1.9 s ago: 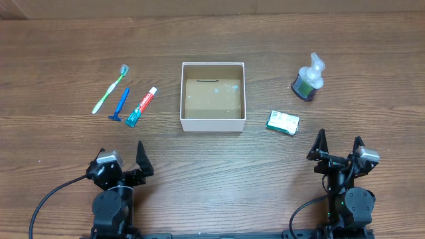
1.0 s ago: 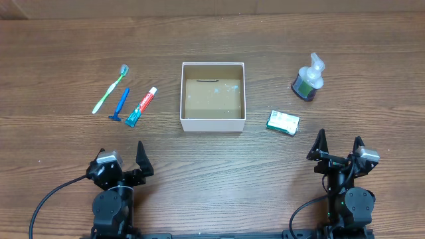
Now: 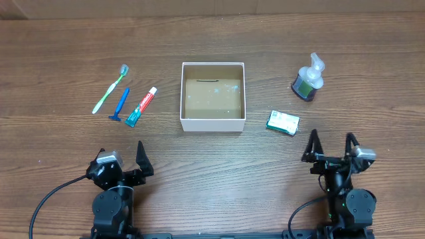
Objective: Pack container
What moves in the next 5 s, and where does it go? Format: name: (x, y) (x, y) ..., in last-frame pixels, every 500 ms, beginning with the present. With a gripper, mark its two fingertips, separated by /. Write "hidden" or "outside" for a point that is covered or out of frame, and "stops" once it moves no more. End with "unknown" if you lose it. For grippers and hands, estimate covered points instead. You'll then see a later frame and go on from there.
clear soap pump bottle: (308, 79) (308, 79) (308, 79) (308, 79) (308, 79) (308, 81) (308, 81) (296, 64) (242, 72) (210, 77) (206, 79)
robot's right gripper: (314, 131)/(347, 134) (301, 110)/(335, 107) (295, 68)/(329, 67) (295, 62)/(328, 59) (300, 66)/(324, 65) (310, 65)/(315, 65) (309, 65)/(314, 65) (304, 37)/(311, 38) (240, 45)/(246, 47) (218, 60)/(223, 61) (215, 61)/(220, 63)

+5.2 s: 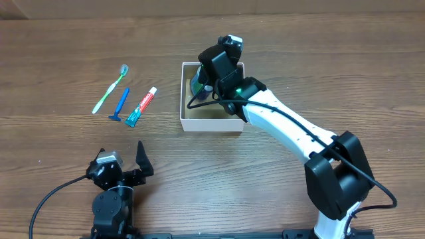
clear soap pump bottle: (204, 80) (203, 81) (200, 81) (198, 81) (194, 80) stops
robot's right gripper: (211, 63)/(217, 64) (210, 63)/(215, 65) (207, 64)/(212, 66) (199, 63)/(213, 66) (188, 67)/(201, 68) (180, 59)/(194, 59) (186, 45)/(221, 42) (285, 43)/(322, 54) (288, 98)/(319, 110) (275, 115)/(302, 128) (268, 114)/(295, 124)

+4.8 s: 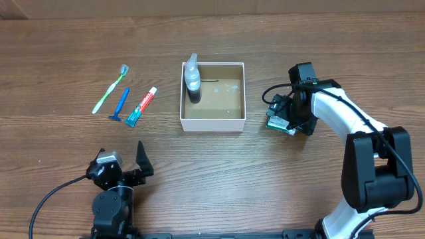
green and white soap packet: (282, 123) (276, 122) (277, 125) (279, 129) (277, 129) (276, 128) (276, 129) (279, 129) (277, 114) (269, 99) (234, 84)
robot's right gripper: (271, 115)/(298, 127) (265, 118)/(291, 124) (266, 120)/(290, 124) (269, 125)/(295, 130) (276, 104)/(305, 112) (265, 115)/(285, 134) (267, 122)/(283, 142) (277, 123)/(288, 133) (277, 128)/(290, 135) (263, 82)/(279, 86) (213, 68)/(228, 67)

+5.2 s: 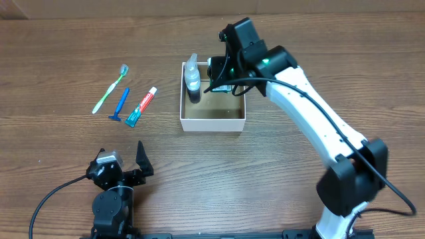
green and white soap packet: (222, 80) (221, 85) (221, 86) (220, 88) (219, 93) stops
robot's left gripper: (105, 150)/(140, 142) (105, 150)/(140, 142) (105, 150)/(140, 142) (105, 150)/(140, 142) (105, 150)/(140, 142) (105, 150)/(140, 142) (105, 150)/(140, 142) (105, 150)/(140, 142) (110, 146)/(144, 141) (103, 127)/(142, 123) (125, 104)/(158, 104)
robot's right gripper: (212, 73)/(227, 73) (214, 85)/(228, 85) (213, 82)/(227, 82) (212, 84)/(226, 84) (212, 90)/(227, 90) (211, 91)/(230, 91) (211, 75)/(233, 76) (289, 45)/(324, 60) (339, 45)/(371, 67) stops

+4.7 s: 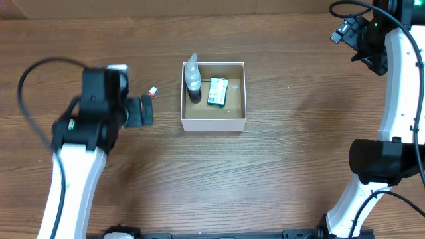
red and teal toothpaste tube: (141, 107) (141, 107) (146, 111) (151, 116) (156, 120) (156, 106) (173, 89) (200, 87) (207, 98) (215, 108) (218, 112)
robot's left gripper: (109, 107)/(147, 105) (131, 94)/(163, 97) (138, 98)/(166, 107) (150, 107)/(164, 111) (158, 116)/(160, 116) (157, 109)/(159, 109) (164, 71)/(165, 71) (211, 84)/(213, 88) (216, 99)/(217, 102) (215, 99)/(219, 108) (190, 76)/(205, 91)

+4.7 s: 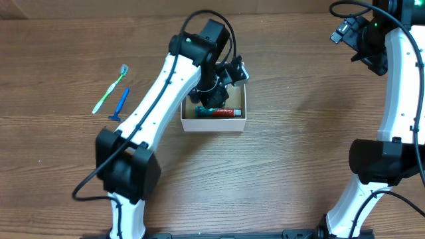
blue razor: (120, 105) (120, 105) (120, 105) (120, 105) (120, 105) (124, 105) (128, 106) (138, 96) (171, 76) (198, 74) (220, 99)
robot's left gripper: (212, 92)/(219, 104) (155, 66)/(180, 79) (110, 88)/(137, 90) (113, 105)/(138, 105) (116, 107)/(138, 107) (123, 113)/(132, 113) (127, 113)/(128, 113) (127, 96)/(129, 96) (152, 70)/(153, 70) (206, 83)/(207, 84) (210, 102)/(212, 105)

